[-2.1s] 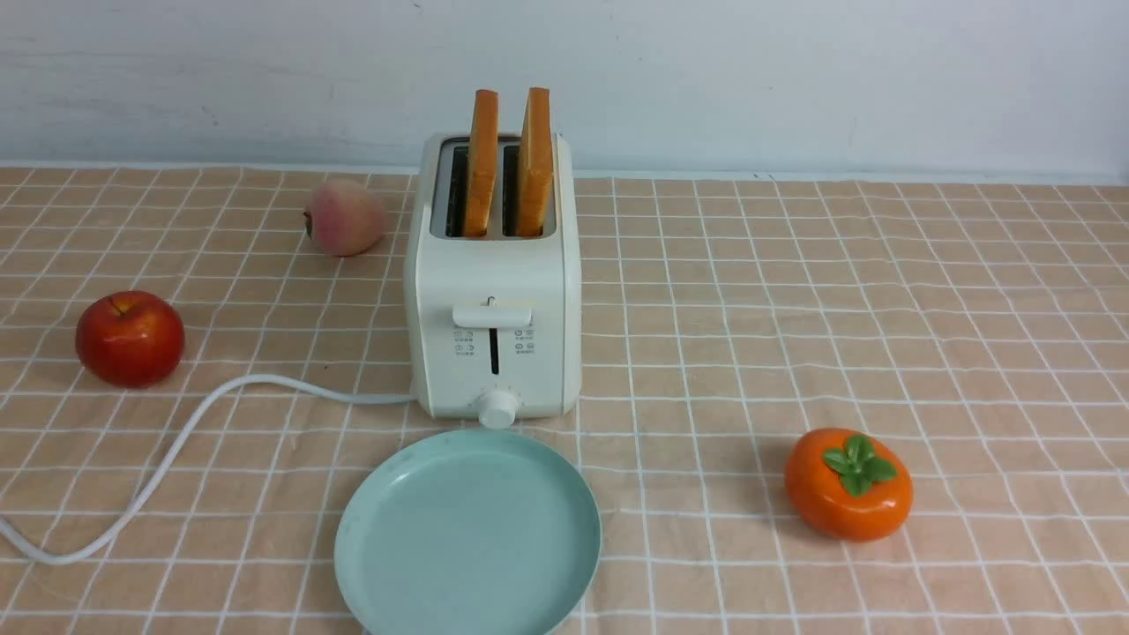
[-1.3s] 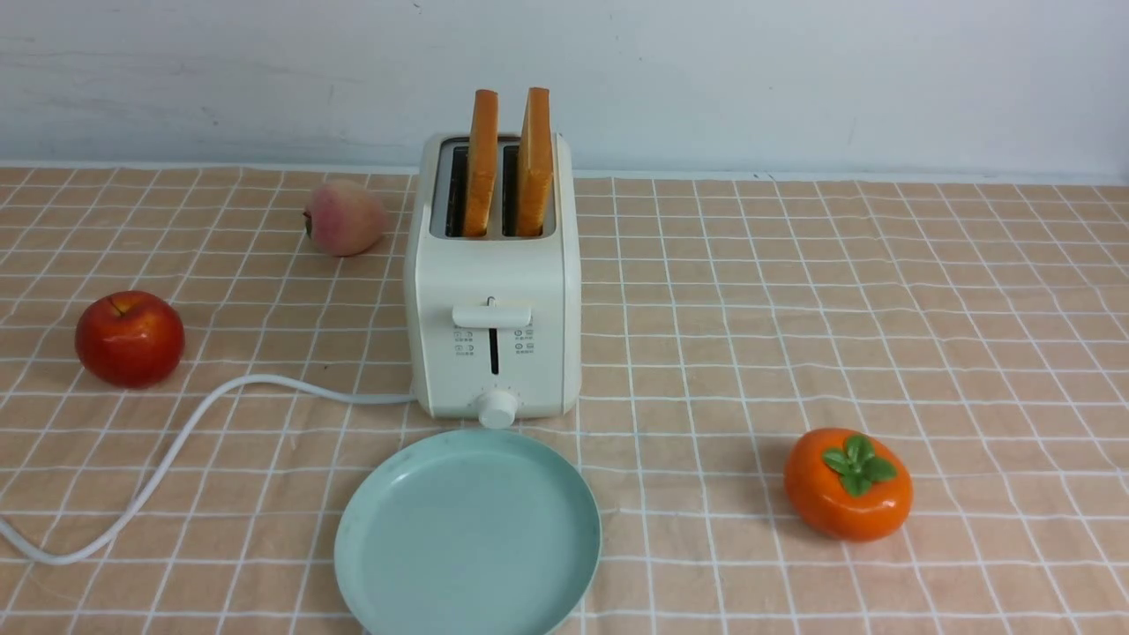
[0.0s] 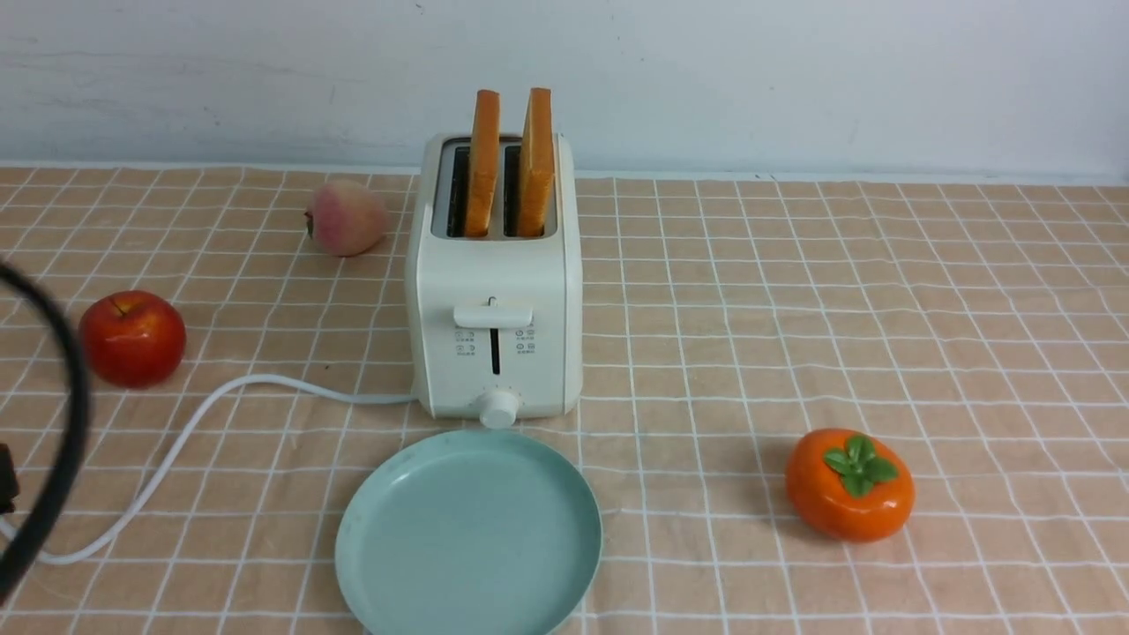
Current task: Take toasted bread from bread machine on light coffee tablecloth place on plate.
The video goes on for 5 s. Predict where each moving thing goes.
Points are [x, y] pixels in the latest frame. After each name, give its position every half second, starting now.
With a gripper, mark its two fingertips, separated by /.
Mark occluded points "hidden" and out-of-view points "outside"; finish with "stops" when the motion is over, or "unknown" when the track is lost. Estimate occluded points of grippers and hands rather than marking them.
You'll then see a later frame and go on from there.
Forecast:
toasted bread slice: [480, 169] [475, 169] [469, 168] [464, 168] [406, 21] [388, 365] [454, 464] [479, 532] [475, 549] stops
robot's left gripper: outside [332, 352]/[332, 352] [445, 176]/[492, 170] [442, 176]/[490, 177] outside [327, 354]/[346, 349] [433, 516]/[447, 509] [375, 606]/[442, 598] [148, 524]/[148, 524] outside outside
robot's right gripper: outside [1088, 599]/[1089, 599] [1050, 567]/[1053, 567] [1048, 543]/[1053, 543] [1047, 539]/[1053, 539] [1031, 535]/[1039, 535] [1023, 531]/[1032, 531] [1014, 518]/[1025, 518] [922, 301]/[933, 303] [583, 143]/[637, 146] [528, 165]/[571, 165]

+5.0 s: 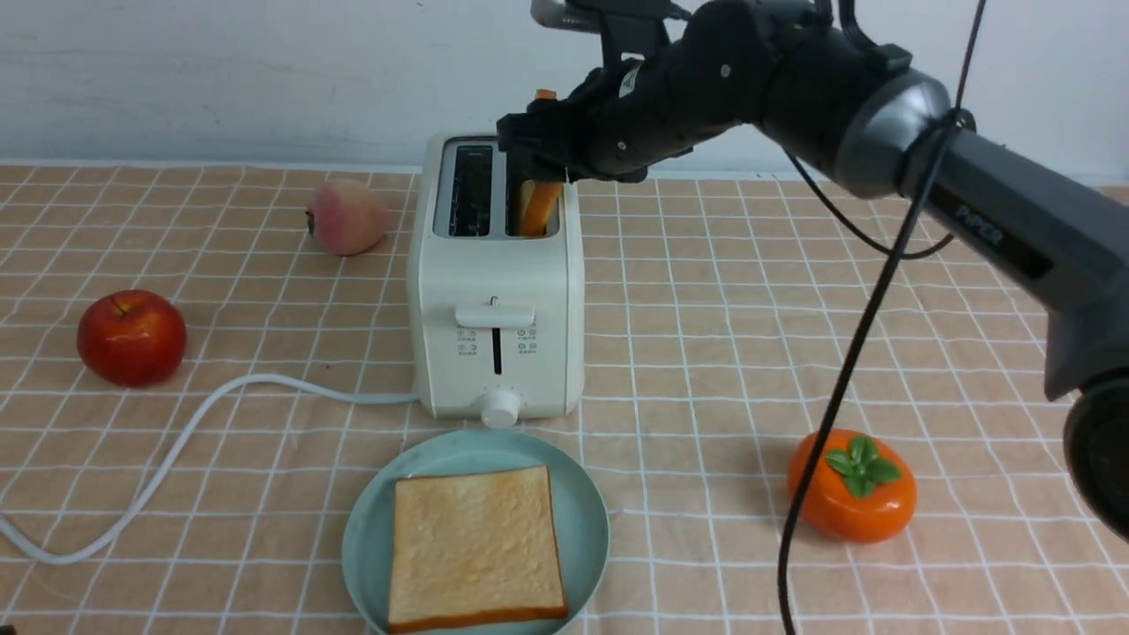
toasted bread slice: [542, 169] [670, 0] [609, 314] [558, 509] [525, 525] [512, 531] stops
robot's right gripper: [528, 165]/[571, 165] outside [936, 8]/[955, 10] [516, 445]/[527, 447] [550, 441]/[587, 454] [953, 280]/[955, 280] outside outside outside stops

